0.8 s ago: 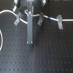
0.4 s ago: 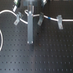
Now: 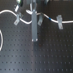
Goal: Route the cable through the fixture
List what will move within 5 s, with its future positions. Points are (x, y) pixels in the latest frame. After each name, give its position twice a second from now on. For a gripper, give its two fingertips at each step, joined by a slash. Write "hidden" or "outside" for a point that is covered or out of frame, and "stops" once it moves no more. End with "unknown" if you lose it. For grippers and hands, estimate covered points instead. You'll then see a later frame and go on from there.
white cable with colored tape marks: (33, 17) (33, 17) (34, 17) (35, 17) (35, 17) (35, 18) (35, 18) (35, 18) (35, 17) stops
robot gripper: (34, 15)/(35, 14) (36, 13)/(36, 12) (38, 12)/(38, 10) (39, 10)/(40, 9) (37, 8)/(38, 7) (35, 6)/(36, 5) (35, 6)/(37, 6) (38, 7)/(39, 6) (38, 7)/(40, 7) (39, 8)/(40, 7) (38, 8)/(39, 8)

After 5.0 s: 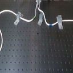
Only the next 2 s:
white cable with colored tape marks: (35, 17) (34, 16) (34, 16) stops
robot gripper: (38, 8)/(39, 8) (37, 9)/(38, 9) (36, 9)/(38, 9) (35, 10)/(37, 10) (34, 10)/(36, 10)

